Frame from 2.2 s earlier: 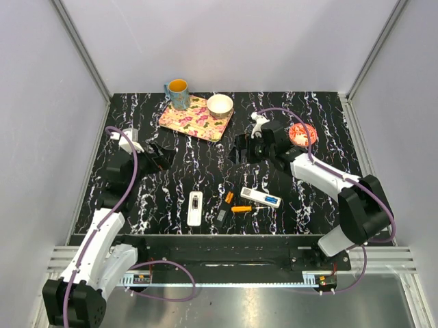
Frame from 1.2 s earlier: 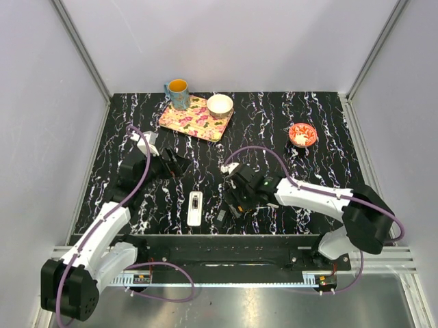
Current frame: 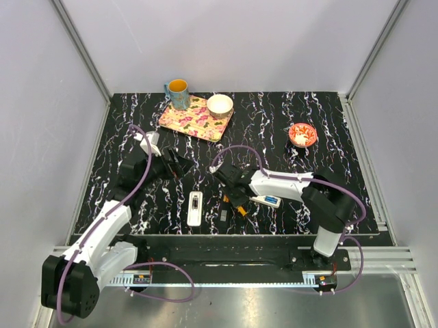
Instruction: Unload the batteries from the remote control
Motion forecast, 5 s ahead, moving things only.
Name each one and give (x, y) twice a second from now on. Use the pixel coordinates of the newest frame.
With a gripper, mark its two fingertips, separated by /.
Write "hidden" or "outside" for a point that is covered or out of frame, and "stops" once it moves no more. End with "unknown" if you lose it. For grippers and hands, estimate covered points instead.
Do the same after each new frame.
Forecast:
orange-handled screwdriver: (244, 215) (242, 176) (238, 148) (229, 150) (218, 147) (216, 146) (219, 149) (228, 151) (234, 151) (234, 151) (241, 149)
white remote with dark battery compartment: (195, 208) (195, 208) (195, 208) (195, 208) (195, 208) (195, 208) (195, 208) (195, 208) (195, 208) (194, 205) (206, 185)
robot's left gripper: (177, 163)/(193, 162) (201, 161)/(216, 165) (235, 154)/(244, 160) (234, 156)/(236, 158) (218, 152)/(221, 153) (218, 152)/(221, 153) (210, 150)/(227, 159) (185, 180)/(207, 181) (182, 205)/(202, 206) (186, 210)/(199, 211) (194, 179)/(205, 182)
robot's right gripper: (237, 204)/(237, 204) (243, 146)/(243, 146) (237, 142)/(237, 142) (229, 145)/(242, 142) (218, 145)/(226, 142) (212, 146)/(217, 144) (216, 144)/(216, 144) (233, 143)/(233, 143) (235, 144)/(235, 144) (235, 145)/(235, 145) (240, 142)/(240, 142)

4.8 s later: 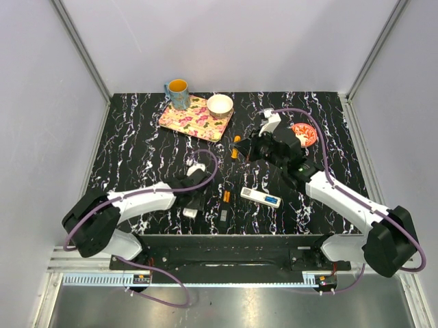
orange-handled screwdriver: (235, 152) (249, 146) (251, 148) (243, 147) (237, 145) (240, 145) (250, 144) (262, 144) (269, 143) (268, 147) (263, 150)
white remote with dark battery compartment: (194, 201) (219, 166) (224, 174) (224, 175) (224, 174) (227, 175) (235, 175) (245, 169) (245, 168) (246, 168) (243, 170)
robot's left gripper: (186, 202)/(198, 204) (213, 165)/(222, 171) (215, 168)/(228, 183) (200, 156)/(216, 166) (206, 168)/(221, 176) (214, 176)/(228, 183) (230, 181)/(243, 184) (247, 175)/(258, 176) (240, 158)/(254, 167) (232, 160)/(242, 174) (230, 166)/(237, 174)
robot's right gripper: (236, 145)/(236, 145) (250, 140)/(250, 140) (254, 143)/(254, 143) (245, 139)/(245, 139) (238, 139)/(238, 139) (241, 139)/(241, 139) (252, 138)/(252, 138) (265, 137)/(265, 137) (273, 136)/(273, 136) (271, 141)/(271, 141) (265, 144)/(265, 144)

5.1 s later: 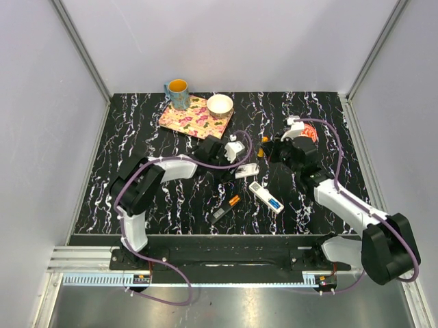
orange-handled screwdriver: (261, 151) (247, 153) (240, 153) stops
white remote with dark battery compartment: (242, 172) (235, 175) stops
robot's left gripper: (228, 170)/(234, 178) (219, 177)/(228, 182) (214, 178)/(228, 185) (213, 177)/(227, 185) (216, 175)/(226, 182) stops
robot's right gripper: (263, 145)/(263, 145) (249, 147)/(249, 147) (241, 147)/(241, 147) stops

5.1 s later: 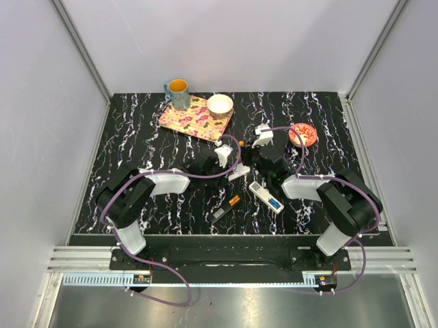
orange-handled screwdriver: (240, 154) (240, 155) (240, 155) (240, 156) (242, 156) (241, 156) (237, 156) (233, 155) (231, 158) (233, 158) (237, 157)
robot's left gripper: (218, 175)/(227, 182) (218, 175)/(227, 181) (218, 175)/(227, 181) (218, 175)/(227, 181) (218, 175)/(227, 181) (218, 175)/(228, 181) (214, 175)/(230, 185) (196, 163)/(215, 168) (197, 160)/(214, 166) (198, 162)/(215, 167) (198, 166)/(215, 171)
robot's right gripper: (240, 147)/(240, 147) (240, 148)/(240, 148) (240, 149)/(240, 149) (238, 149)/(238, 149) (245, 150)/(245, 150) (242, 150)/(242, 150) (244, 152)/(244, 152) (232, 149)/(232, 149) (231, 153)/(231, 153) (231, 153)/(231, 153) (238, 150)/(238, 150)

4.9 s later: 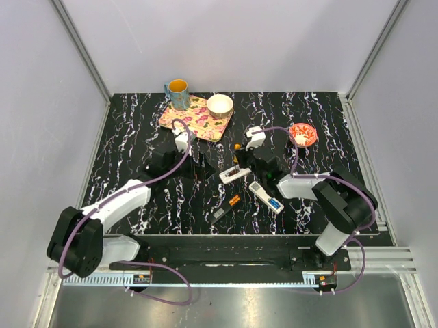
orange-handled screwdriver: (236, 157) (243, 155) (250, 152) (256, 152) (254, 151) (251, 152) stops
white remote with dark battery compartment: (235, 174) (240, 173) (246, 171) stops
robot's left gripper: (198, 164)/(215, 170) (199, 169)/(216, 173) (200, 172)/(216, 177) (201, 174)/(217, 179) (211, 175)/(226, 181) (225, 181)/(237, 185) (228, 179)/(239, 183) (222, 175)/(234, 178) (219, 174)/(231, 176) (229, 174)/(239, 178) (228, 174)/(238, 178)
robot's right gripper: (237, 151)/(237, 151) (243, 148)/(243, 148) (251, 146)/(251, 146) (257, 144)/(257, 144) (257, 145)/(257, 145) (252, 145)/(252, 145) (250, 148)/(250, 148) (245, 150)/(245, 150) (242, 147)/(242, 147) (247, 143)/(247, 143) (250, 143)/(250, 143)

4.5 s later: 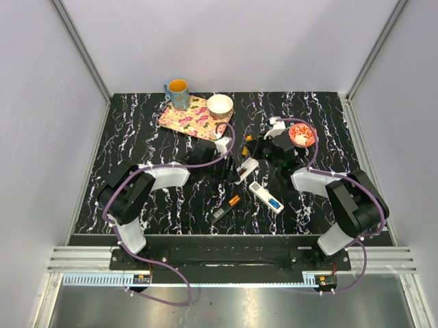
orange-handled screwdriver: (245, 150) (248, 151) (250, 153) (252, 155) (254, 156) (254, 156) (253, 157) (253, 156) (253, 158) (251, 158) (249, 157)
robot's left gripper: (229, 174)/(239, 178) (229, 174)/(238, 178) (237, 176)/(245, 180) (241, 179)/(249, 182) (237, 173)/(240, 174) (239, 173)/(242, 173) (240, 173)/(243, 173) (240, 173)/(243, 173) (240, 173)/(242, 173) (239, 173)/(242, 173) (233, 170)/(243, 172)
robot's right gripper: (247, 143)/(247, 143) (250, 143)/(250, 143) (253, 145)/(253, 145) (254, 149)/(254, 149) (257, 150)/(257, 150) (256, 150)/(256, 150) (255, 150)/(255, 150) (257, 151)/(257, 151) (256, 153)/(256, 153) (254, 153)/(254, 153) (251, 152)/(251, 152)

